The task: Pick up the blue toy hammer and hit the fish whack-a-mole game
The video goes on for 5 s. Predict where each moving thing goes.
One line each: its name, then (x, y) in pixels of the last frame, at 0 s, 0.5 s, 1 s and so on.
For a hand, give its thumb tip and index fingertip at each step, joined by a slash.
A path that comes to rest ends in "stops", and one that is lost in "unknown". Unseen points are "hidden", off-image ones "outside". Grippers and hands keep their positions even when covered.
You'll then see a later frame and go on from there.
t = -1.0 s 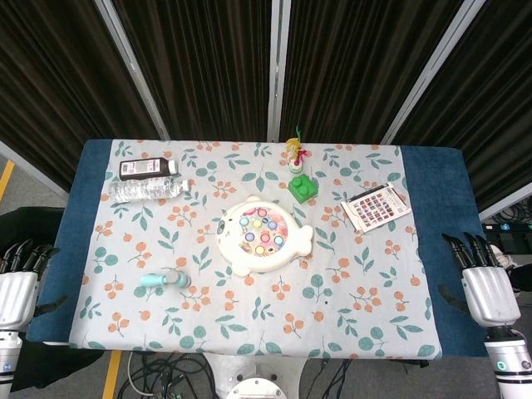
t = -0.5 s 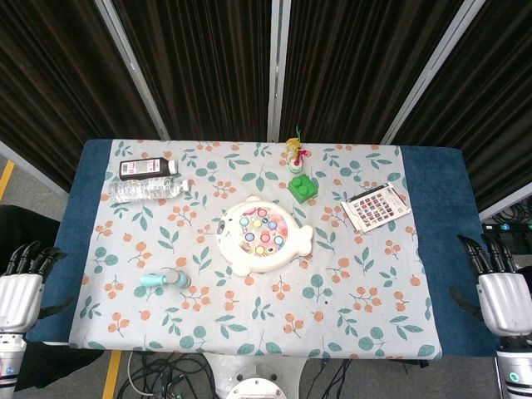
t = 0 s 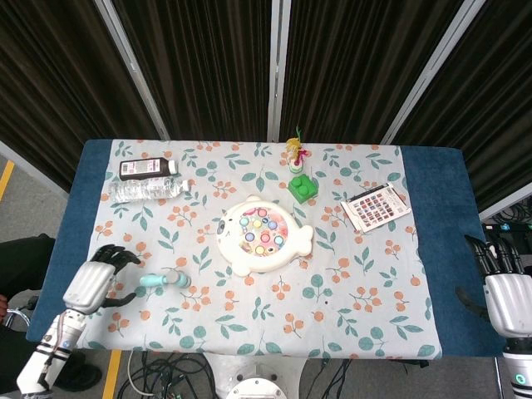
blue toy hammer: (166, 279) (166, 279) (166, 279) (166, 278) (166, 278) (170, 269) (208, 244) (231, 226) (235, 212) stops
left robot hand: (136, 294)/(140, 262) (155, 289)/(160, 265) (167, 289)/(171, 269) (169, 286)/(171, 269) (169, 284)/(171, 269) (173, 275)/(174, 262) (208, 250)/(213, 234) (231, 231)/(238, 215) (235, 216)/(242, 199) (234, 216)/(240, 199) (233, 219)/(239, 203)
right robot hand: (456, 288)/(465, 235) (461, 281)/(469, 228) (460, 279)/(468, 226) (459, 280)/(466, 227) (457, 281)/(465, 228) (463, 283)/(471, 231) (468, 290)/(479, 236) (470, 292)/(482, 238) (474, 291)/(485, 239) (476, 292)/(487, 240) (477, 293)/(489, 241)

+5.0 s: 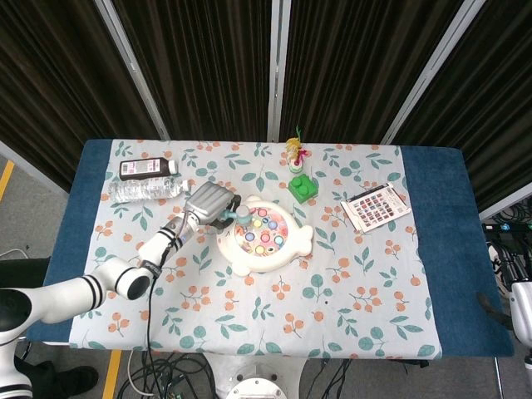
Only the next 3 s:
blue toy hammer: (232, 214) (208, 208) (175, 228) (172, 230) stops
left robot hand: (233, 219)/(239, 203) (209, 213)/(213, 195) (180, 233)/(182, 218) (178, 237)/(180, 221) (177, 238)/(183, 220) (161, 239)/(166, 209) (107, 229)/(101, 189)
right robot hand: (477, 293)/(489, 241) (474, 290)/(485, 239) (465, 291)/(476, 238) (466, 292)/(477, 239) (467, 292)/(478, 239) (466, 291)/(478, 238) (463, 289)/(474, 236)

